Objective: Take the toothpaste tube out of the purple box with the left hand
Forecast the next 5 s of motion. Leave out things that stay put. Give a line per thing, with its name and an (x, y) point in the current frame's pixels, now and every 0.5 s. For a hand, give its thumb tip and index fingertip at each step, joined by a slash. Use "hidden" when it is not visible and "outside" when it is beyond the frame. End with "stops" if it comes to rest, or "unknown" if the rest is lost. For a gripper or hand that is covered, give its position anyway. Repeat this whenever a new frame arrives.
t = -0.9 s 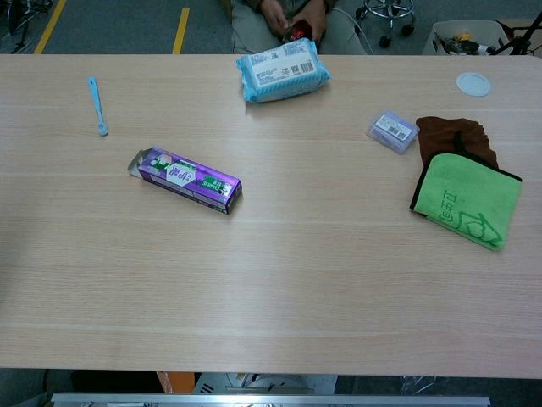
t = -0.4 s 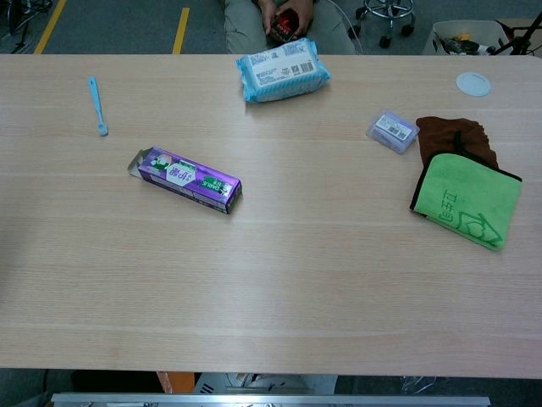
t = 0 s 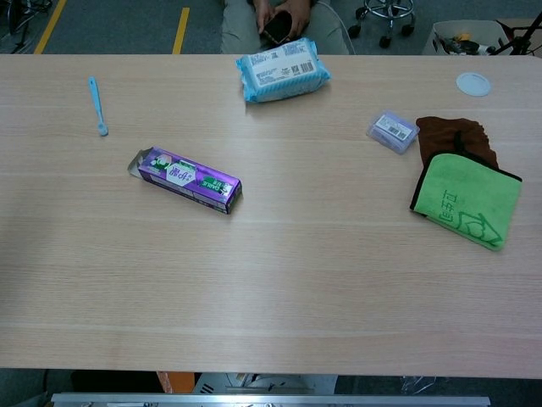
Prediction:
purple toothpaste box: (187, 180) (187, 180) (187, 180) (187, 180) (187, 180) (189, 182) (196, 186) (219, 166) (239, 145) (241, 128) (230, 134)
toothpaste tube with white cap: hidden hidden hidden hidden hidden hidden hidden hidden hidden (162, 188) (150, 187)
left robot hand: outside (53, 187)/(86, 95) (128, 199)/(175, 125) (169, 202)/(211, 147) (182, 205)/(218, 160) (196, 210)/(222, 174) (211, 208)/(229, 174) (235, 179)/(246, 139) (254, 149)/(258, 104) (253, 119)/(251, 74) (243, 134)/(246, 88)

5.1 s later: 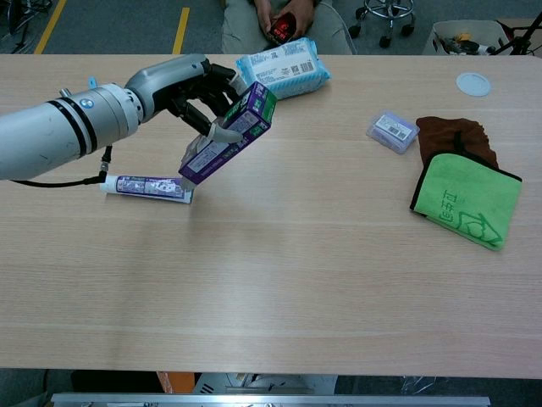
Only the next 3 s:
purple toothpaste box: (228, 135) (152, 156) (111, 186) (105, 209) (114, 219) stops
left robot hand: (241, 137)/(246, 91) (170, 176)/(186, 137) (128, 208)/(146, 169) (126, 227)/(142, 188) (116, 205)/(139, 133) (99, 168)/(108, 89) outside

